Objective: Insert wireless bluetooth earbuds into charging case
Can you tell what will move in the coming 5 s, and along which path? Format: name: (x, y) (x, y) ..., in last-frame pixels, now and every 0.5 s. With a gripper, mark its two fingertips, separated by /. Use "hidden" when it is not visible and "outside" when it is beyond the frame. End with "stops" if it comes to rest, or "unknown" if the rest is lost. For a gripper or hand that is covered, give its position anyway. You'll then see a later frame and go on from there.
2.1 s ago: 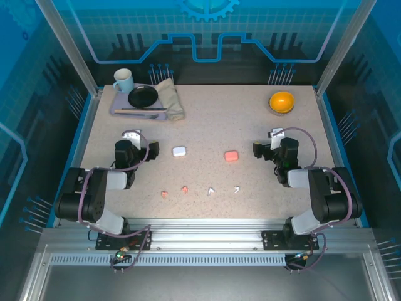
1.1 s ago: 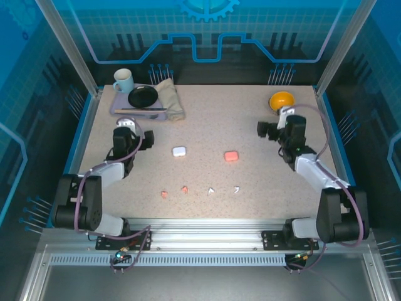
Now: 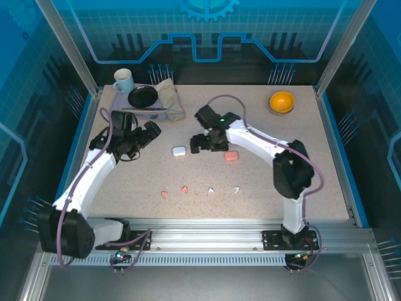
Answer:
white charging case: (179, 151) (179, 151) (179, 151) (179, 151) (180, 151) (189, 148) (197, 140) (198, 135) stops
robot's left gripper: (138, 145)/(156, 131) (122, 144)/(135, 127) (125, 147)/(137, 130) (126, 147)/(138, 129) (127, 147)/(139, 129) (134, 148)/(147, 131) (155, 153)/(168, 140) (181, 144)/(191, 138) (186, 141)/(195, 137) (191, 137)/(199, 133) (196, 134)/(199, 132)
robot's right gripper: (196, 147)/(216, 147) (172, 150)/(192, 149) (171, 149)/(189, 149) (173, 150)/(189, 150) (175, 150)/(188, 149) (183, 150)/(196, 150) (193, 135)/(205, 139) (193, 126)/(204, 133) (194, 129)/(203, 138) (192, 126)/(201, 135) (192, 125)/(200, 134)

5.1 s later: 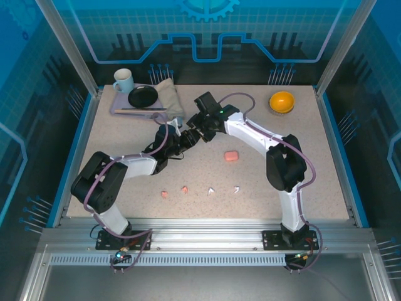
white charging case: (197, 134) (198, 130) (203, 131) (206, 133) (206, 133) (207, 131) (207, 129) (208, 129) stops
robot's left gripper: (197, 133)/(199, 132) (196, 134)/(199, 133) (205, 134)/(207, 135) (205, 137)/(207, 137) (205, 137)/(207, 137) (206, 136)/(207, 137) (207, 132)/(208, 133) (209, 134)/(210, 135) (210, 135)/(211, 135) (206, 126)/(213, 129) (199, 134)/(208, 137)
robot's right gripper: (192, 125)/(200, 134) (205, 114)/(219, 129) (215, 122)/(227, 126) (207, 129)/(217, 130) (216, 132)/(225, 134) (218, 129)/(223, 131) (214, 133)/(218, 135) (214, 131)/(217, 132) (215, 132)/(215, 132) (217, 123)/(217, 123) (218, 129)/(218, 129)

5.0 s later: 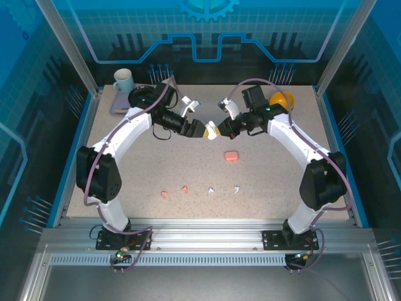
white charging case: (211, 130) (209, 135) (206, 140) (204, 142) (205, 142) (205, 143) (205, 142) (205, 142) (202, 142) (198, 144) (194, 146)
robot's left gripper: (199, 133)/(208, 136) (201, 138)/(208, 139) (203, 143)/(207, 143) (204, 145)/(207, 144) (204, 146)/(206, 146) (204, 146)/(206, 146) (204, 146)/(206, 146) (205, 145)/(206, 145) (201, 146)/(202, 147) (206, 152)/(208, 155) (194, 149)/(197, 152)
robot's right gripper: (218, 129)/(218, 129) (215, 138)/(215, 138) (212, 138)/(212, 138) (211, 138)/(211, 138) (211, 138)/(211, 138) (211, 139)/(211, 139) (211, 138)/(211, 138) (210, 137)/(213, 134) (226, 122)/(234, 119) (237, 142)/(249, 144) (232, 162)/(246, 166)

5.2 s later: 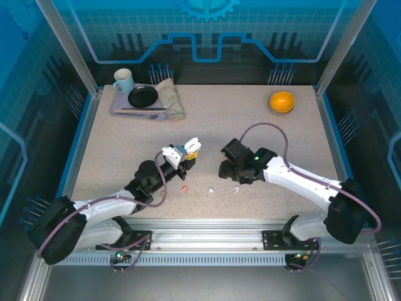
white charging case: (192, 147) (186, 141) (185, 140) (185, 140) (185, 140) (185, 139) (185, 139) (185, 138) (189, 136) (203, 124) (209, 114)
robot's left gripper: (193, 147)/(196, 150) (185, 141)/(189, 144) (185, 141)/(188, 143) (185, 141)/(188, 143) (185, 141)/(188, 143) (185, 140)/(189, 142) (185, 140)/(189, 142) (185, 139)/(189, 142) (189, 138)/(192, 141) (203, 125)/(206, 128) (212, 113)/(216, 116)
robot's right gripper: (225, 170)/(240, 174) (217, 180)/(231, 186) (209, 183)/(220, 191) (207, 184)/(216, 191) (207, 183)/(215, 189) (208, 184)/(216, 190) (210, 186)/(216, 190) (215, 186)/(220, 188) (233, 156)/(237, 159) (231, 106)/(235, 107) (219, 97)/(222, 97)

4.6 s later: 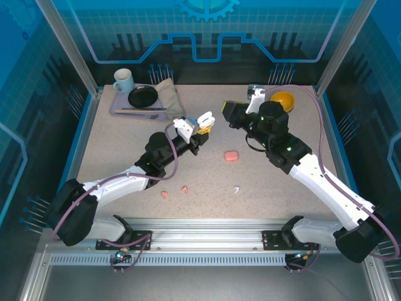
white charging case: (206, 121) (210, 112) (212, 108) (212, 107) (212, 107) (212, 107) (212, 108) (207, 112) (197, 124) (191, 131) (190, 132)
robot's left gripper: (206, 122)/(209, 125) (212, 112)/(216, 115) (212, 109)/(216, 112) (213, 109)/(217, 112) (213, 109)/(217, 111) (213, 111)/(217, 113) (212, 110)/(216, 113) (212, 110)/(216, 113) (197, 126)/(201, 129) (190, 132)/(193, 135) (190, 134)/(193, 137)
robot's right gripper: (227, 100)/(231, 101) (218, 99)/(221, 99) (214, 101)/(217, 101) (214, 104)/(216, 104) (214, 105)/(216, 105) (213, 108)/(217, 107) (211, 104)/(217, 104) (216, 99)/(227, 101) (246, 116)/(260, 122) (238, 174)/(254, 178) (234, 182)/(246, 185)

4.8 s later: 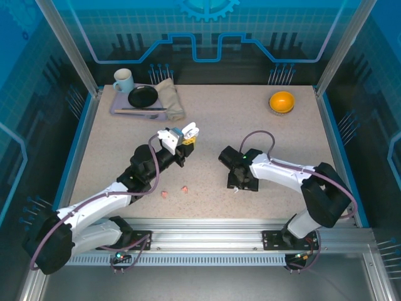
white charging case: (190, 132) (190, 133) (190, 134) (190, 134) (190, 134) (190, 134) (192, 134) (201, 127) (207, 121) stops
white earbud: (189, 134) (189, 136) (189, 136) (189, 136) (189, 136) (189, 137) (190, 135) (199, 129) (204, 123) stops
white earbud: (237, 189) (237, 189) (237, 189) (237, 189) (237, 189) (240, 191) hidden hidden hidden (214, 115) (213, 116)
robot's left gripper: (190, 133)/(193, 136) (190, 135)/(193, 138) (189, 135)/(193, 138) (189, 135)/(193, 138) (190, 135)/(193, 138) (190, 135)/(194, 138) (191, 135)/(195, 138) (201, 129)/(204, 132) (208, 121)/(211, 125) stops
robot's right gripper: (236, 183)/(250, 185) (233, 182)/(244, 185) (234, 184)/(243, 186) (234, 184)/(241, 186) (235, 185)/(241, 186) (239, 186)/(244, 187) (235, 152)/(240, 153) (228, 107)/(233, 105) (217, 102)/(221, 100) (217, 105)/(221, 102) (217, 107)/(220, 105)

